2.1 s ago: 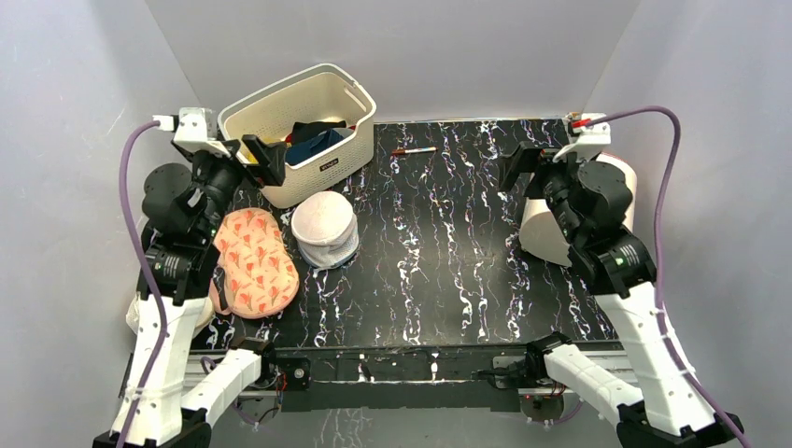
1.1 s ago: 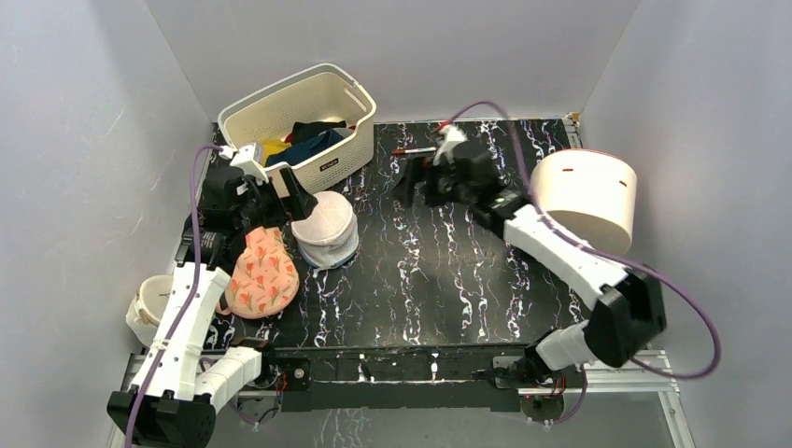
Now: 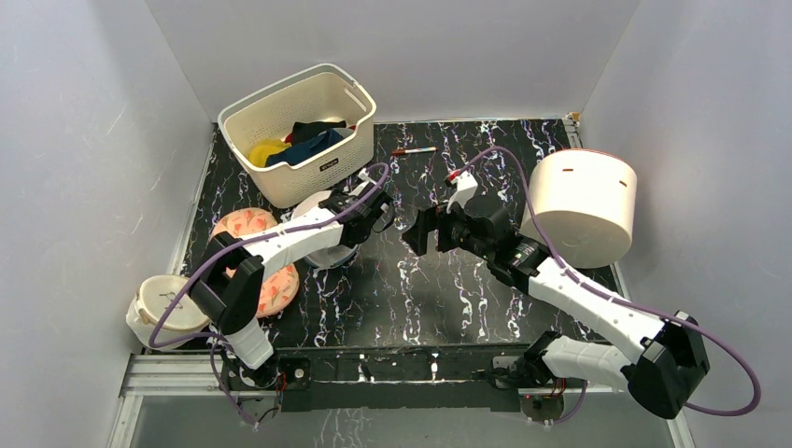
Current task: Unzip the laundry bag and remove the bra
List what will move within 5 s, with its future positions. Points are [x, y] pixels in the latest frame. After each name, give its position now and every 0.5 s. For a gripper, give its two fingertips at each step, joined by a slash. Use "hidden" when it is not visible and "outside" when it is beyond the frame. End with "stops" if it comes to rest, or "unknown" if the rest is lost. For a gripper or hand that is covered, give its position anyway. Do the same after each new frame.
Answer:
white mesh cylindrical laundry bag: [325, 230] [337, 237] [395, 220] [398, 232] [396, 245] [393, 254] [384, 246] [376, 239] stops
robot's left gripper: [320, 223]/[336, 233] [334, 224]/[334, 224] [368, 217]/[368, 217] [364, 270]/[372, 260] [337, 255]/[361, 240] [370, 264]/[388, 259] [379, 250]/[379, 250] [364, 238]/[364, 238] stops
robot's right gripper: [404, 235]/[433, 224] [402, 239]/[431, 228] [408, 240]/[437, 231] [406, 246]/[434, 238] [409, 239]/[438, 230] [412, 250]/[438, 241] [410, 266]/[431, 256] [390, 268]/[403, 259] [387, 261]/[390, 260] stops

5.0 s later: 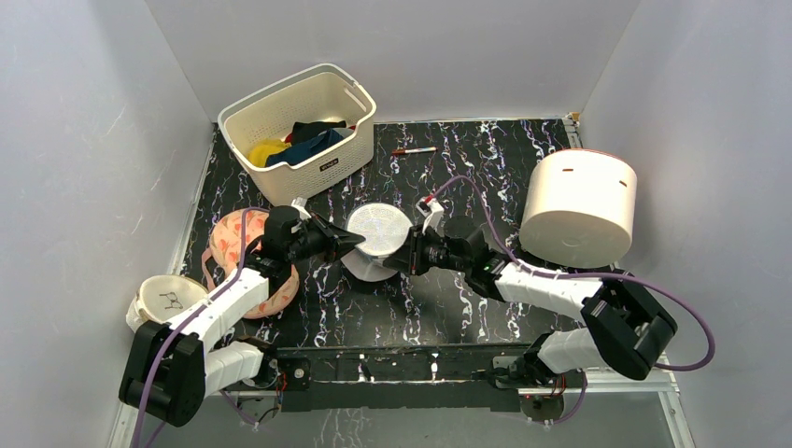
white mesh cylindrical laundry bag: [375, 241] [371, 244] [368, 246] [365, 248] stops
robot's left gripper: [364, 239]/[364, 239] [360, 243]/[360, 243] [356, 245]/[356, 245] [325, 237]/[350, 227] [369, 244]/[393, 254] [381, 244]/[393, 251] [384, 256]/[389, 258] [379, 259]/[380, 259] [380, 261]/[382, 262] [379, 260]/[392, 269] [373, 262]/[385, 270]

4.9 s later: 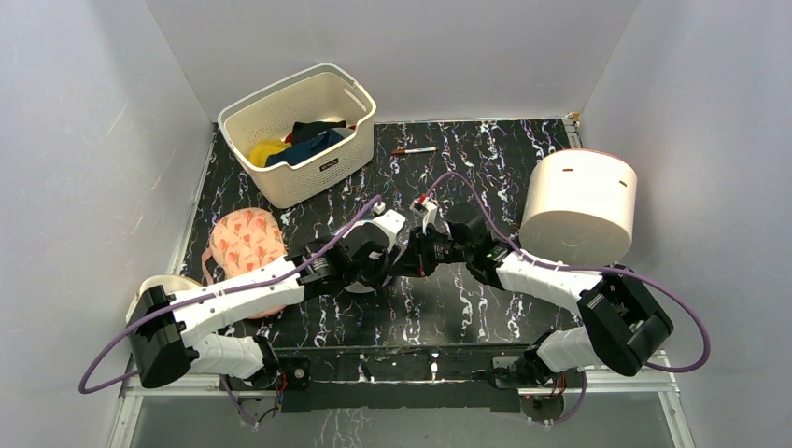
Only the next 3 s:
white mesh cylindrical laundry bag: [364, 254] [364, 254] [365, 255] [368, 256] [373, 257] [377, 257] [381, 257]
robot's left gripper: [373, 262]/[384, 270] [376, 264]/[378, 265] [376, 264]/[376, 264] [382, 270]/[382, 270] [384, 263]/[396, 273] [387, 257]/[399, 266] [389, 258]/[389, 258]
robot's right gripper: [389, 272]/[389, 272] [389, 270]/[389, 270] [398, 255]/[398, 255] [403, 256]/[403, 256] [406, 258]/[406, 258] [401, 258]/[401, 258] [400, 261]/[400, 261]

